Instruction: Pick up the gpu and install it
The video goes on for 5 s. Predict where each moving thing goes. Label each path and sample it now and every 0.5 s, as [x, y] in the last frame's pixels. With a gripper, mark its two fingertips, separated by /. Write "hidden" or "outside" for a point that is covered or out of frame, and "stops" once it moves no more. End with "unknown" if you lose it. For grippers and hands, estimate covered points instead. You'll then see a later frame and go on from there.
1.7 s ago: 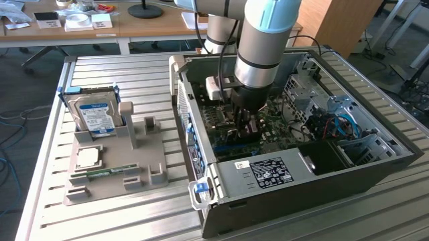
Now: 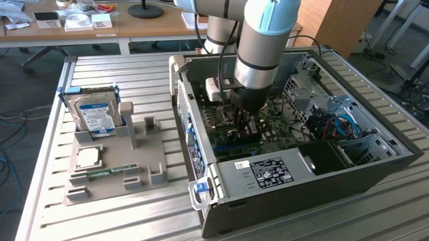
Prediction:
gripper: [238, 135]/[240, 140] [237, 135]/[239, 140] [237, 137]/[239, 142] [236, 133]/[240, 146] [235, 131]/[241, 146] [236, 127]/[242, 142] [237, 123]/[243, 138] [239, 118]/[245, 134] [240, 114]/[246, 129] [241, 110]/[247, 125] [241, 107]/[248, 123]

